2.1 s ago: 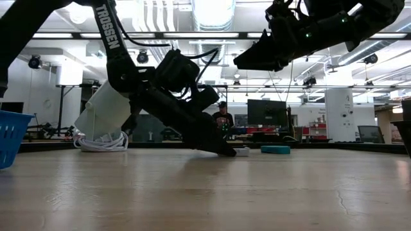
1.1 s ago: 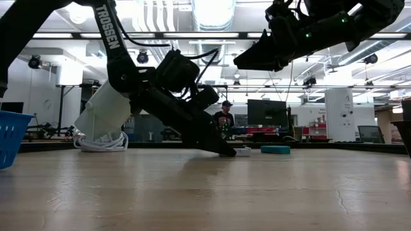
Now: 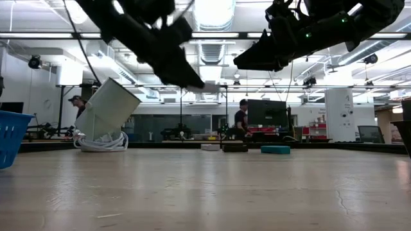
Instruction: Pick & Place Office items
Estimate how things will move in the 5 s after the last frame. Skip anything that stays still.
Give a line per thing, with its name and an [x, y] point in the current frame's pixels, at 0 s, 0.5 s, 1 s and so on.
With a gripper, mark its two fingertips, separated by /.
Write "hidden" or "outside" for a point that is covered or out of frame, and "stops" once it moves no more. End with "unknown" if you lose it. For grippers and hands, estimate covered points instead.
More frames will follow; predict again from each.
white eraser: [204, 88] [162, 63] [107, 44] [30, 34] hidden hidden hidden hidden hidden hidden hidden
robot's left gripper: [201, 90]/[203, 87] [163, 55]/[165, 51] [116, 54]/[119, 47] [27, 41]/[12, 21] outside outside outside outside outside [18, 59]/[3, 35] [108, 53]/[116, 40]

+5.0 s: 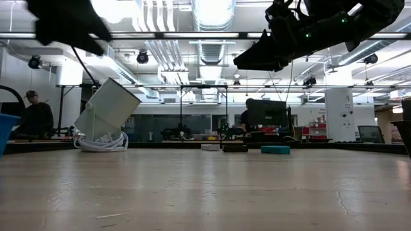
robot's left gripper: [108, 53]/[116, 40] [170, 93]/[185, 89] [199, 109]/[210, 110] [205, 115]/[213, 112] [211, 125]/[223, 124] [213, 126]/[217, 125] [222, 123]/[222, 123] [216, 129]/[216, 129] [208, 120]/[208, 120] [208, 122]/[208, 122] [218, 109]/[218, 109]

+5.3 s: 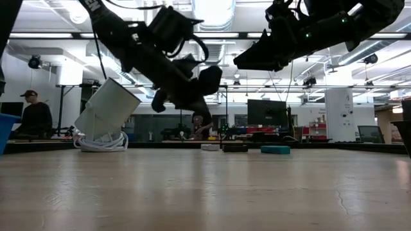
robot's left gripper: [208, 111]/[209, 111] [211, 120]/[212, 120] [225, 124]/[225, 124] [219, 127]/[220, 127] [222, 134]/[222, 134] [219, 135]/[220, 135] [214, 136]/[214, 136] [209, 139]/[209, 139] [211, 139]/[211, 139] [211, 126]/[211, 126] [187, 92]/[187, 92]

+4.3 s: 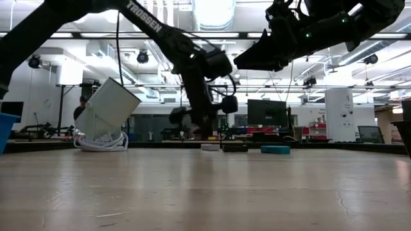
robot's left gripper: [211, 136]/[212, 135] [196, 96]/[196, 96] [169, 80]/[170, 80] [165, 58]/[165, 58] [171, 33]/[171, 33] [170, 45]/[170, 45] [170, 46]/[170, 46] [170, 46]/[170, 46] [168, 54]/[169, 54] [168, 56]/[168, 56] [168, 57]/[168, 57]
robot's right gripper: [233, 63]/[236, 67] [233, 64]/[236, 68] [233, 63]/[236, 67] [232, 60]/[236, 66] [235, 68]/[243, 74] [239, 76]/[247, 81] [243, 83]/[243, 83] [236, 111]/[236, 111] [217, 124]/[217, 124] [222, 127]/[222, 127] [207, 133]/[207, 133]

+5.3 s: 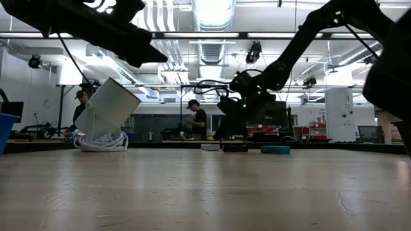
robot's left gripper: [167, 59]/[167, 59] [167, 59]/[167, 59] [167, 58]/[167, 59] [167, 59]/[167, 59] [167, 59]/[167, 59] [167, 57]/[168, 57] [167, 58]/[167, 58] [166, 60]/[166, 60] [166, 62]/[166, 62] [164, 67]/[164, 68] [164, 68]/[164, 68]
robot's right gripper: [213, 139]/[213, 139] [220, 144]/[220, 144] [212, 143]/[212, 143] [210, 141]/[210, 141] [210, 142]/[210, 142] [212, 142]/[212, 142] [203, 126]/[203, 126] [202, 121]/[202, 121] [200, 104]/[200, 104] [205, 102]/[205, 102] [213, 95]/[213, 95]

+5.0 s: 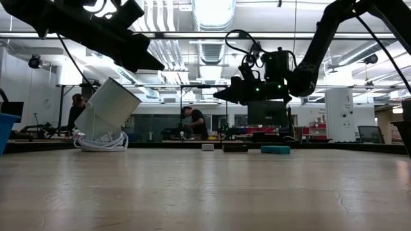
robot's left gripper: [164, 68]/[164, 68] [164, 68]/[164, 68] [164, 68]/[164, 68] [162, 71]/[163, 71] [162, 71]/[163, 71] [162, 71]/[163, 71] [160, 75]/[161, 75] [160, 75]/[161, 75] [165, 65]/[166, 65] [179, 76]/[179, 76] [202, 76]/[202, 76]
robot's right gripper: [213, 95]/[213, 95] [204, 91]/[204, 91] [202, 132]/[202, 132] [207, 144]/[207, 144] [210, 147]/[210, 147] [202, 134]/[202, 134] [199, 131]/[199, 131] [207, 138]/[207, 138] [203, 135]/[203, 135] [204, 89]/[204, 89] [240, 52]/[240, 52]

